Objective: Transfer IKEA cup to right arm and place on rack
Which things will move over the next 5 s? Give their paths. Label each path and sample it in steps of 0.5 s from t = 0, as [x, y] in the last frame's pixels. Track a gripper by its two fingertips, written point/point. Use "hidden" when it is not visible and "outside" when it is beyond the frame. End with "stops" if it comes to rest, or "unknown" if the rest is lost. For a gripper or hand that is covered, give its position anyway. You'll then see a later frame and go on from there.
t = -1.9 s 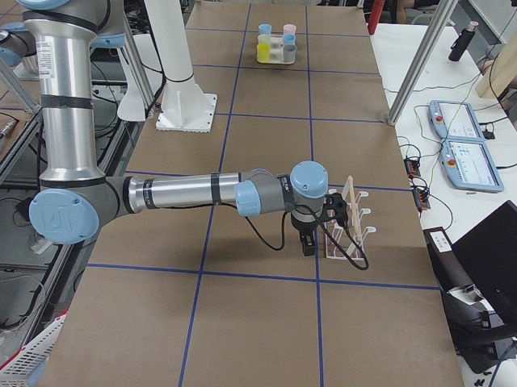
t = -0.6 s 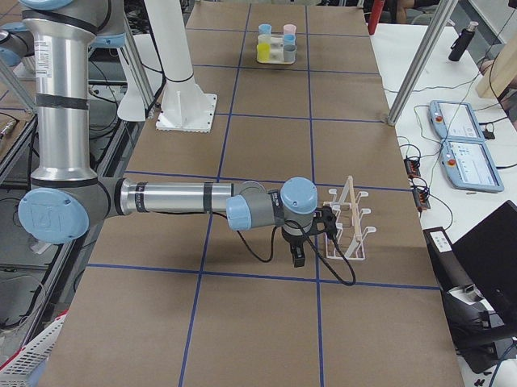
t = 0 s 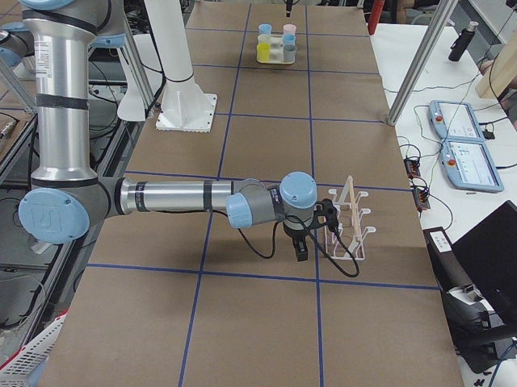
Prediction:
light blue cup: [265, 31] [265, 31] [265, 31] [265, 31] [266, 31] [273, 23] [280, 16] [290, 16] [301, 20] [313, 25] [314, 35]
robot's left gripper: [288, 12]/[287, 18] [274, 19]/[272, 25] [266, 19]/[263, 24] [266, 22]/[263, 27] [267, 26]/[264, 31] [264, 29]/[263, 29] [274, 14]/[274, 14] [293, 6]/[294, 6] [307, 8]/[308, 8] [308, 22]/[309, 22] [309, 38]/[310, 38]
robot's right gripper: [293, 228]/[300, 255] [294, 225]/[301, 252] [294, 224]/[302, 250] [294, 224]/[302, 250] [294, 224]/[301, 250] [291, 220]/[298, 245] [295, 210]/[304, 234] [306, 166]/[311, 190] [309, 118]/[308, 142] [306, 80]/[302, 103] [296, 55]/[292, 78]

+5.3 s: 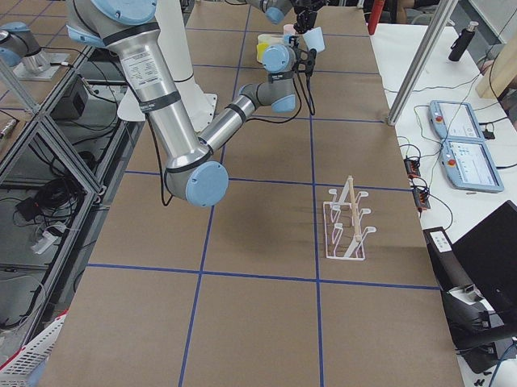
light blue cup: [314, 40] [304, 32] [294, 24] [287, 18] [284, 16] [280, 14] [278, 13] [278, 13] [279, 16] [286, 28] [293, 40]
robot's left gripper: [308, 42]/[308, 41] [303, 37]/[303, 36] [285, 29]/[286, 29] [279, 19]/[280, 19] [275, 16]/[276, 15] [272, 16]/[273, 15] [271, 14]/[272, 14] [271, 15]/[272, 14] [269, 16]/[271, 15] [265, 18]/[278, 9] [276, 21]/[288, 3]
robot's right gripper: [297, 48]/[293, 71] [294, 31]/[289, 55] [289, 23]/[285, 47] [284, 17]/[281, 41] [282, 12]/[280, 36] [284, 7]/[281, 31] [282, 7]/[280, 31] [279, 6]/[277, 30] [279, 9]/[278, 26] [279, 10]/[278, 27] [287, 24]/[287, 41]

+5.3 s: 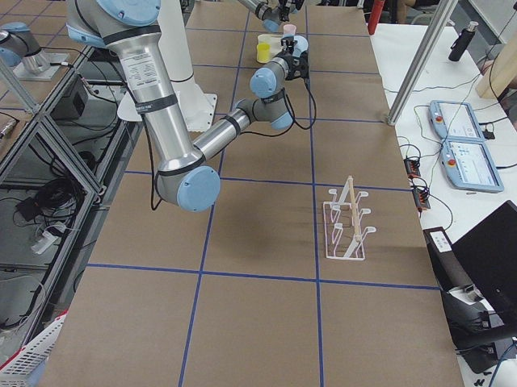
light blue cup: [297, 47] [315, 89] [332, 131] [339, 167] [335, 187] [332, 191] [332, 194] [331, 196] stops
robot's left gripper: [288, 20]/[296, 0] [302, 27]/[306, 15] [315, 24]/[319, 17] [318, 19]/[322, 13] [317, 19]/[321, 14] [317, 19]/[321, 14] [317, 19]/[321, 14] [317, 19]/[322, 14] [318, 19]/[322, 14] [321, 13]/[321, 13] [308, 9]/[307, 16]
robot's right gripper: [295, 43]/[297, 60] [324, 78]/[326, 95] [342, 122]/[345, 139] [336, 162]/[339, 179] [333, 177]/[336, 193] [329, 179]/[332, 195] [331, 181]/[334, 197] [334, 182]/[337, 198] [332, 181]/[339, 202] [334, 173]/[342, 194] [335, 168]/[342, 189]

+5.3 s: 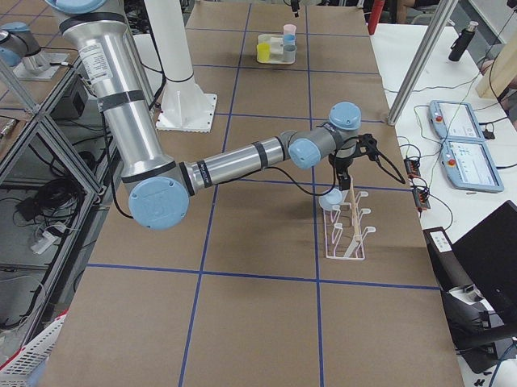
pink cup: [289, 31] [289, 31] [289, 31] [289, 31] [290, 25] [292, 19] [294, 14] [296, 10] [294, 7] [284, 11] [274, 15]
robot's left gripper: [297, 11]/[296, 18] [292, 19]/[291, 26] [289, 22]/[289, 28] [287, 28]/[286, 31] [285, 32]/[285, 32] [287, 22]/[287, 22] [292, 13]/[292, 13] [294, 8]/[294, 8] [294, 9]/[294, 9] [293, 14]/[293, 14] [274, 25]/[274, 25]
robot's right gripper: [335, 167]/[342, 189] [333, 165]/[340, 186] [332, 165]/[339, 186] [332, 165]/[338, 185] [331, 165]/[338, 185] [331, 164]/[338, 184] [330, 152]/[335, 172] [322, 117]/[323, 138] [310, 76]/[306, 99] [294, 57]/[291, 81] [278, 41]/[276, 64]

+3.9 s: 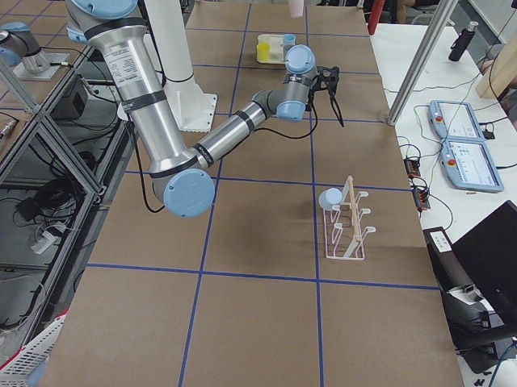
pink cup: [296, 6] [286, 10] [276, 14] [267, 17] [263, 16] [259, 16] [258, 16] [257, 17] [257, 18] [265, 24] [284, 40]
robot's left gripper: [294, 8]/[294, 8] [294, 12]/[294, 12] [278, 23]/[278, 23] [263, 25]/[263, 24] [255, 24]/[255, 23] [256, 26]/[256, 25] [254, 28]/[255, 28] [253, 29]/[254, 28] [254, 29]/[255, 28] [255, 28]/[255, 28] [255, 32]/[261, 19]
robot's right gripper: [314, 84]/[311, 107] [297, 60]/[294, 84] [281, 45]/[279, 68] [271, 29]/[270, 52] [266, 17]/[265, 41] [261, 14]/[260, 38] [261, 13]/[259, 37] [261, 14]/[259, 36] stops

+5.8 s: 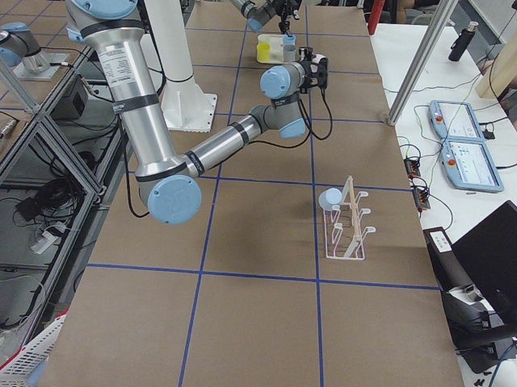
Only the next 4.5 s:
pink cup: [315, 65] [332, 109] [341, 154] [336, 190] [337, 202] [338, 206] [340, 205] [339, 207] [338, 209] [337, 211]
robot's left gripper: [290, 36]/[296, 20] [308, 20]/[314, 10] [315, 12]/[318, 10] [317, 5]/[319, 8] stops
robot's right gripper: [312, 57]/[312, 75] [334, 100]/[335, 119] [336, 145]/[339, 163] [335, 182]/[338, 200] [338, 195]/[341, 213] [340, 195]/[343, 213] [341, 193]/[344, 211] [340, 196]/[343, 213] [339, 198]/[342, 215] [338, 199]/[340, 216]

